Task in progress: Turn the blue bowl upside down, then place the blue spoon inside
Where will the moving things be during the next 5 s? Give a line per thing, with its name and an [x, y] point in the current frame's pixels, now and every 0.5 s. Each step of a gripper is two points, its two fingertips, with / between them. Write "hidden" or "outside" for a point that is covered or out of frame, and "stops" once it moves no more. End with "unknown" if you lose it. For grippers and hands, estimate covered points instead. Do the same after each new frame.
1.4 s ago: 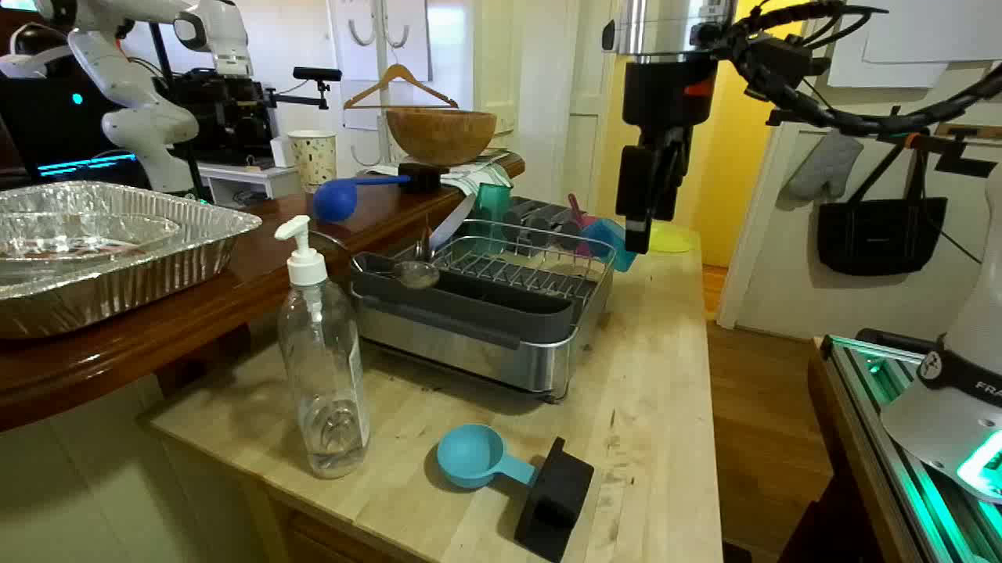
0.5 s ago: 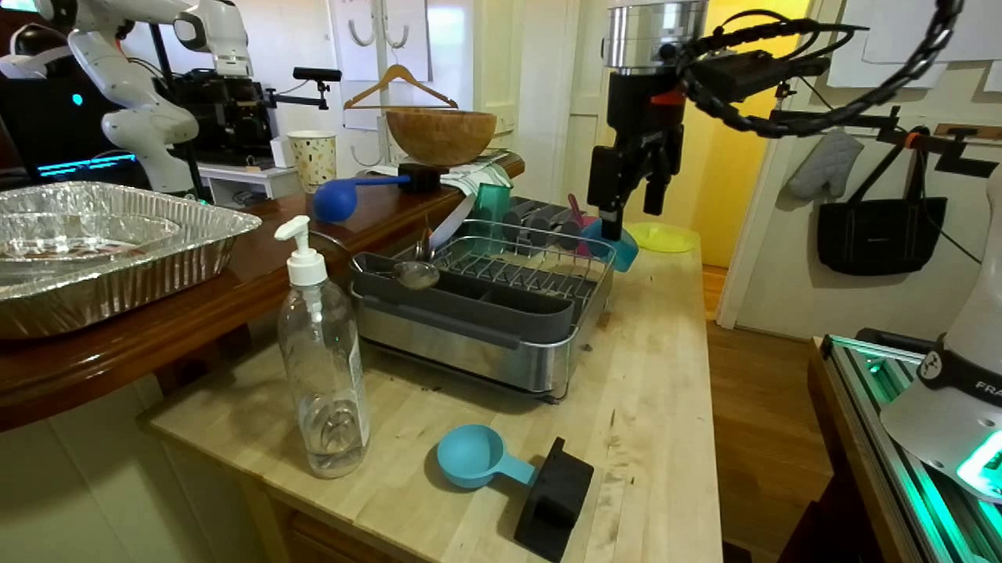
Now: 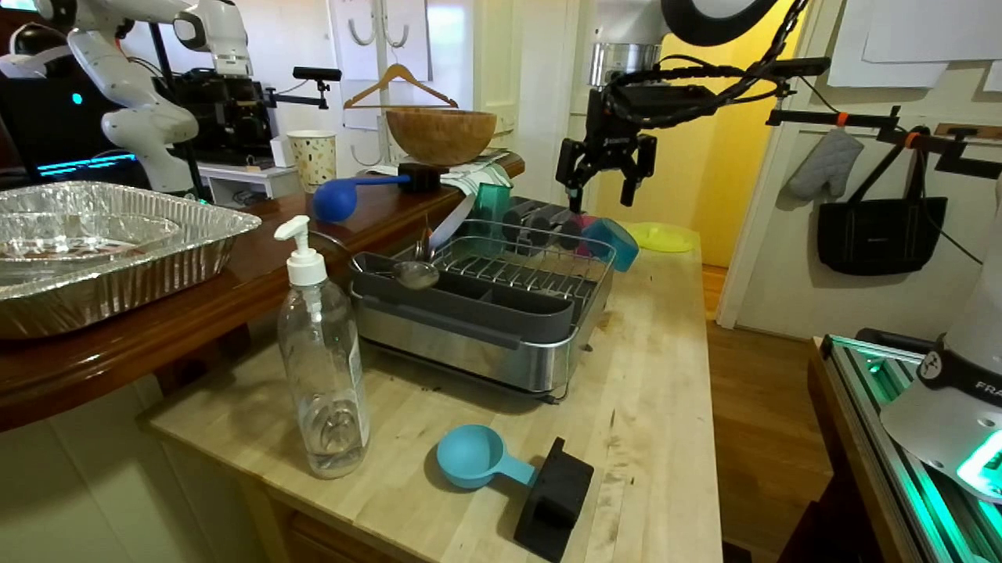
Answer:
gripper: [624, 205]/[578, 212] [627, 189]/[581, 192] [639, 178]/[596, 182] [637, 185]/[593, 191] [642, 198]/[599, 202] [648, 200]/[606, 204] [654, 215]/[611, 222] [649, 222]/[607, 229] [639, 233]/[599, 237] [627, 241]/[587, 244] [631, 241]/[589, 246]

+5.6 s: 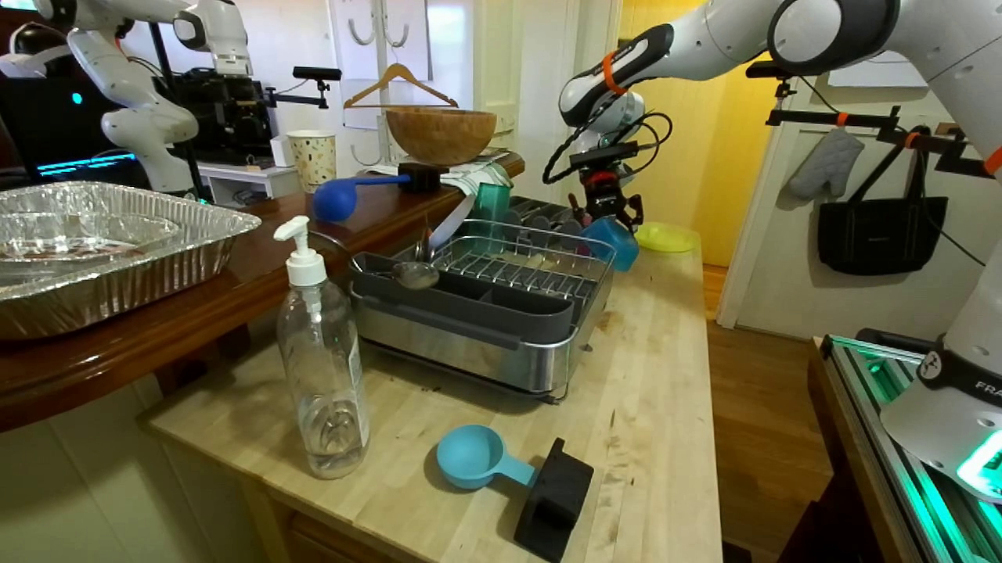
blue bowl: [609, 244] [606, 237] [607, 229] [605, 220] [599, 209] [598, 199] [605, 200] [617, 211] [629, 222] [642, 233] [657, 235]
gripper: [634, 244]/[600, 251] [625, 245]/[614, 248] [628, 236]/[622, 237] [630, 222]/[625, 223] [626, 209]/[622, 210] [623, 195]/[619, 196] [633, 195]/[629, 196] [658, 197]/[654, 198] [656, 214]/[653, 215] [668, 225]/[664, 226] [685, 221]/[681, 222]

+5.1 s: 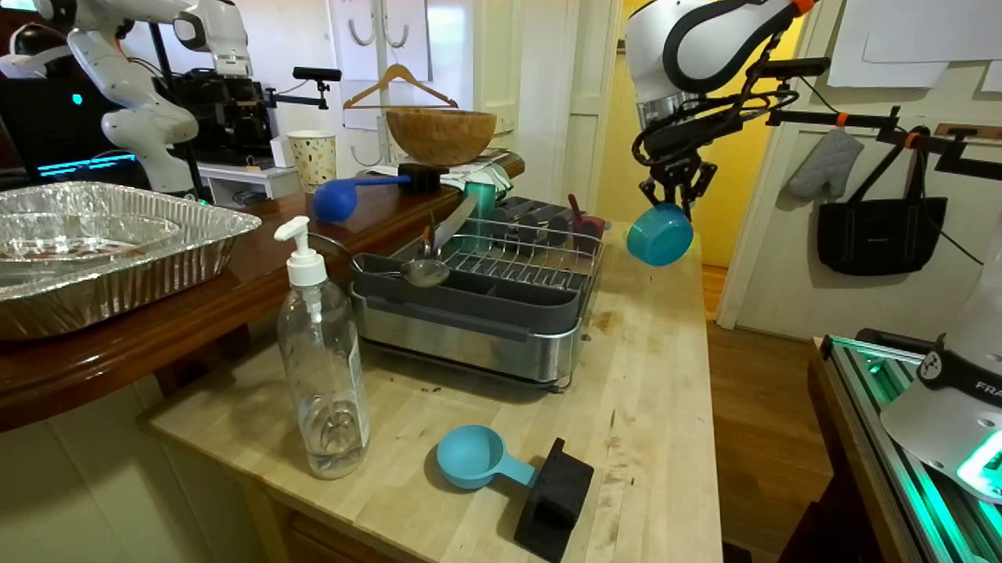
blue bowl: [659, 235] [666, 236] [667, 238] [665, 243] [658, 250] [656, 254] [655, 256] [654, 258] [651, 260] [663, 270] [667, 272]
gripper: [687, 221]/[683, 222] [693, 219]/[688, 220] [694, 220]/[690, 221] [692, 225]/[688, 226] [684, 232]/[680, 233] [681, 240]/[677, 240] [681, 242]/[677, 243] [683, 244]/[679, 245] [681, 245]/[677, 246] [690, 249]/[666, 254] [690, 242]/[646, 249]

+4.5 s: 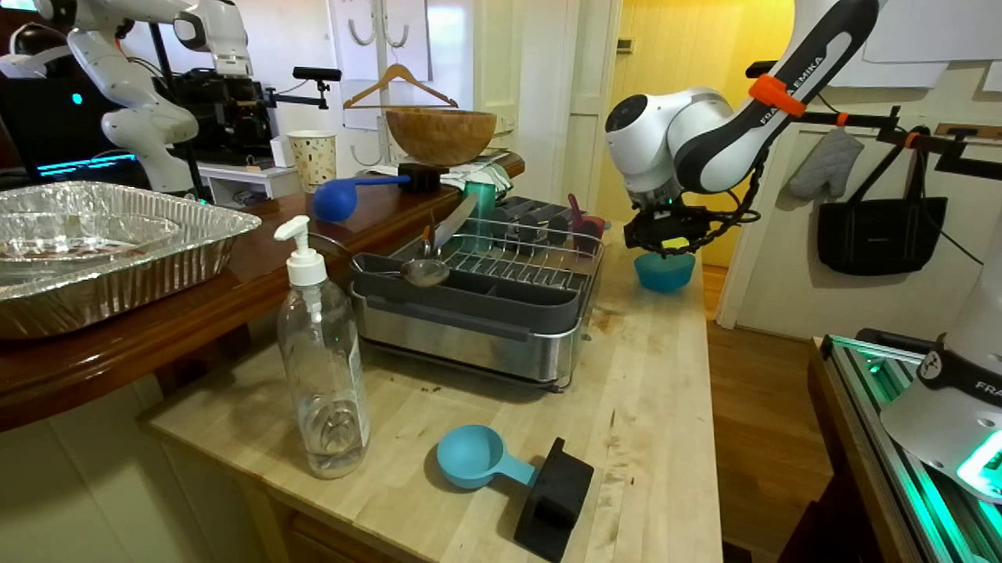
gripper: [691, 249]/[665, 254] [689, 241]/[646, 248] [677, 225]/[634, 224] [673, 217]/[631, 213] [672, 217]/[631, 213] [665, 217]/[631, 210] [656, 217]/[621, 211] [665, 205]/[628, 202] [667, 205]/[631, 203] [666, 204]/[630, 202] [656, 200]/[621, 198]

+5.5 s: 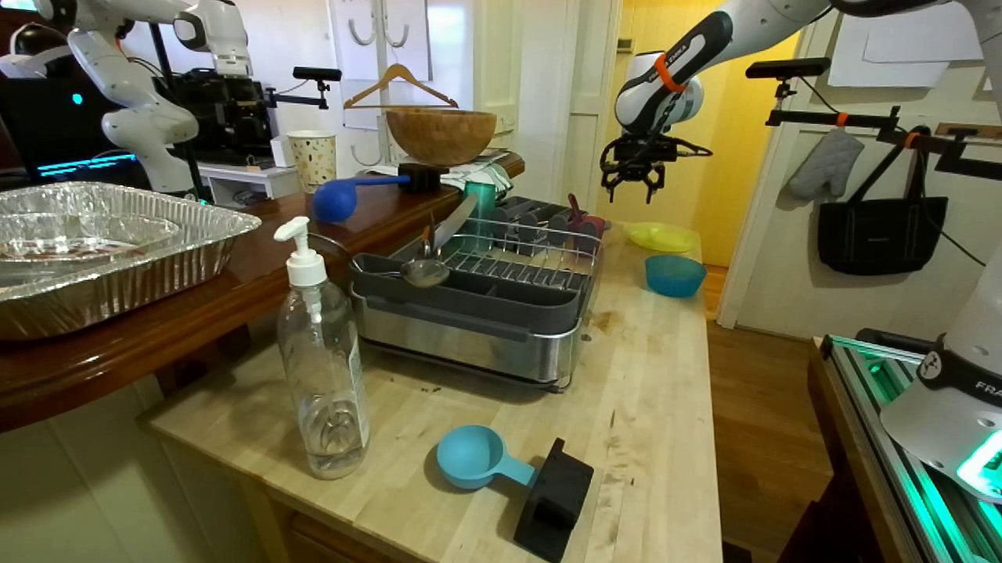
gripper: [647, 202]/[613, 202] [645, 206]/[613, 209] [640, 213]/[611, 218] [637, 218]/[607, 222] [628, 221]/[600, 223] [625, 224]/[597, 226] [616, 228]/[599, 229] [608, 225]/[604, 225] [608, 223]/[607, 223] [612, 222]/[610, 222] [615, 217]/[613, 217]

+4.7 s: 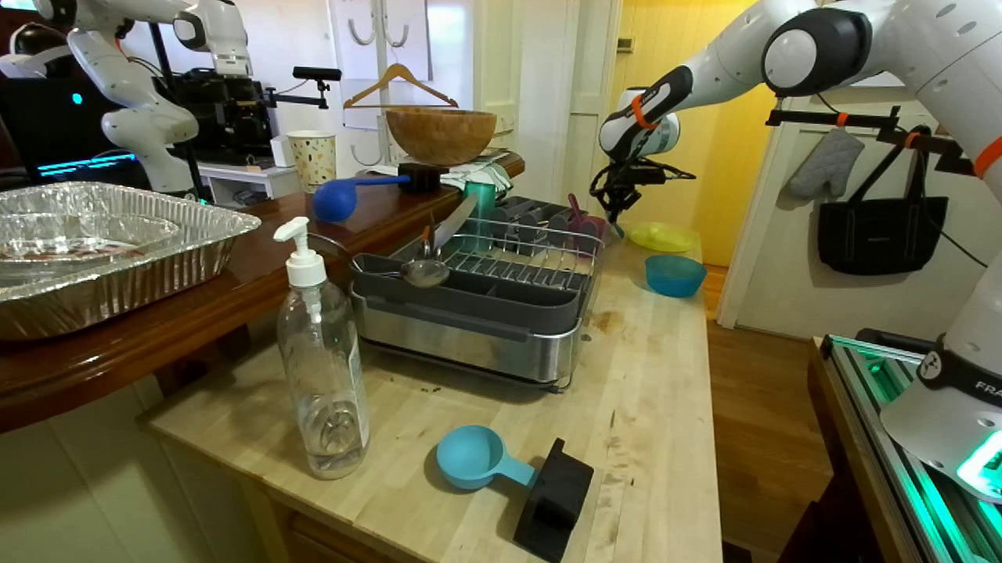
small blue spoon: [614, 227] [618, 211] [626, 199] [641, 197] [654, 206] [666, 211] [674, 217] [679, 224] [684, 232] [686, 238] [687, 246]
gripper: [614, 221]/[612, 222] [616, 210]/[614, 210] [625, 192]/[623, 192] [640, 193]/[638, 193] [652, 203]/[650, 203] [664, 210]/[662, 210] [670, 216]/[668, 216] [674, 224]/[672, 225] [678, 228]/[675, 229] [679, 235]/[677, 236] [677, 242]/[675, 243]

